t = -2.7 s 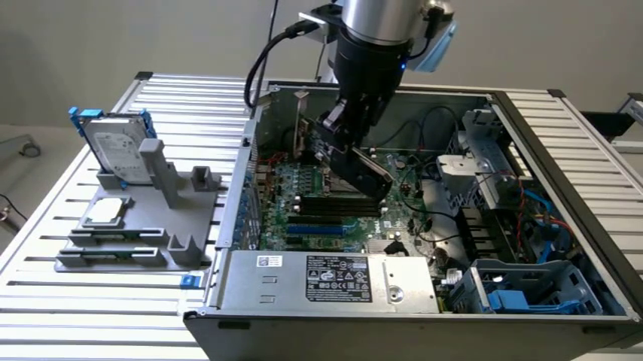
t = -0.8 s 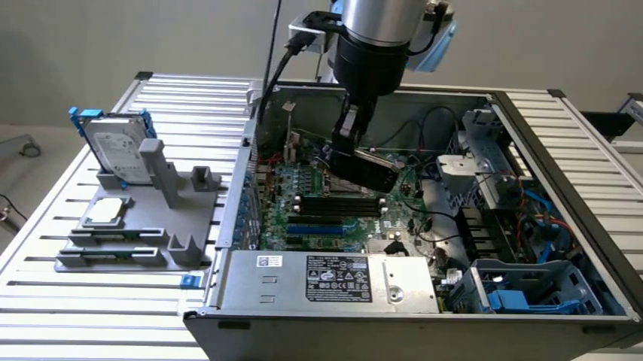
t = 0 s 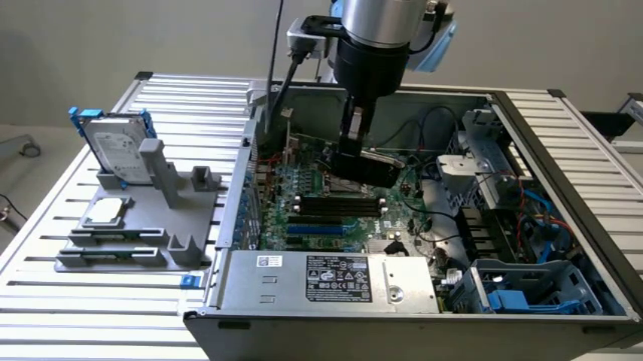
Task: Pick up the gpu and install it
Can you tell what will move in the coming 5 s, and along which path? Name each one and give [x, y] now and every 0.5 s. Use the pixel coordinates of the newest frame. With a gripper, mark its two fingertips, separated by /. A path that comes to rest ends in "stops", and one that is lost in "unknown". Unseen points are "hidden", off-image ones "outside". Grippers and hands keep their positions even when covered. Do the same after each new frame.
graphics card with black cooler: [344, 161] [344, 161] [344, 161] [344, 163] [342, 168] [337, 176] [331, 185] [327, 188] [323, 192] [320, 197] [316, 202]
gripper: [348, 153]/[346, 161] [348, 153]/[347, 162] [348, 154]/[348, 162] [348, 155]/[349, 164] [345, 161]/[347, 170] [343, 170]/[344, 180] [335, 177]/[336, 186] [331, 179]/[332, 188] [328, 183]/[329, 192] [323, 188]/[324, 197] [320, 192]/[321, 201]

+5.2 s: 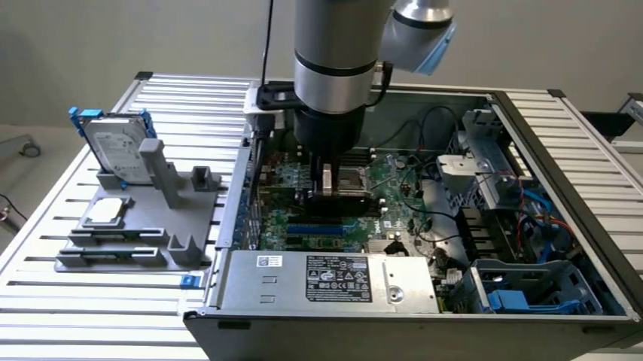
gripper: [319, 193]/[320, 203] [316, 197]/[317, 207] [316, 198]/[316, 207] [315, 199]/[316, 208] [315, 200]/[316, 210] stops

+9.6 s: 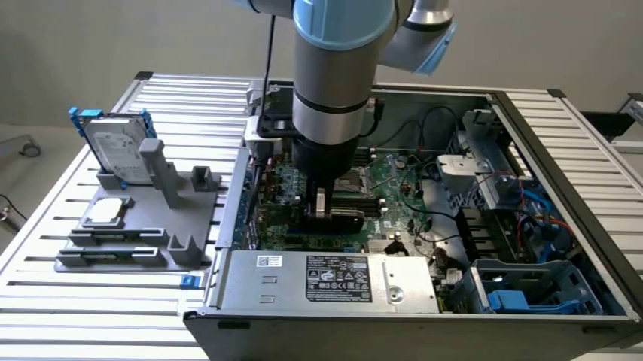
gripper: [315, 212]/[315, 221] [315, 213]/[315, 222] [315, 209]/[315, 224] [314, 203]/[315, 220] [314, 193]/[315, 211] [314, 184]/[315, 202] [314, 187]/[314, 196] [311, 191]/[311, 191] [309, 191]/[309, 191] [308, 191]/[308, 191] [303, 191]/[303, 192]

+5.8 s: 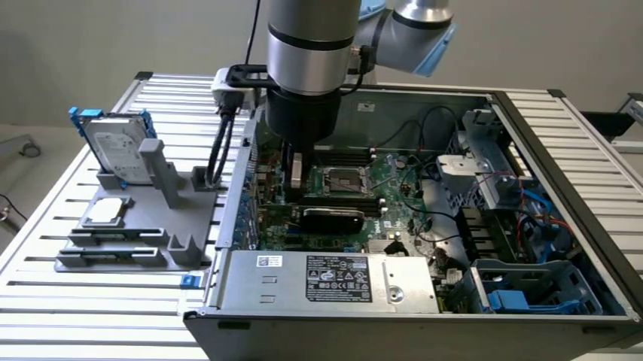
gripper: [292, 198]/[292, 199] [285, 203]/[285, 203] [279, 204]/[279, 205] [274, 203]/[274, 204] [271, 202]/[271, 203] [268, 202]/[268, 202] [265, 201]/[265, 201] stops

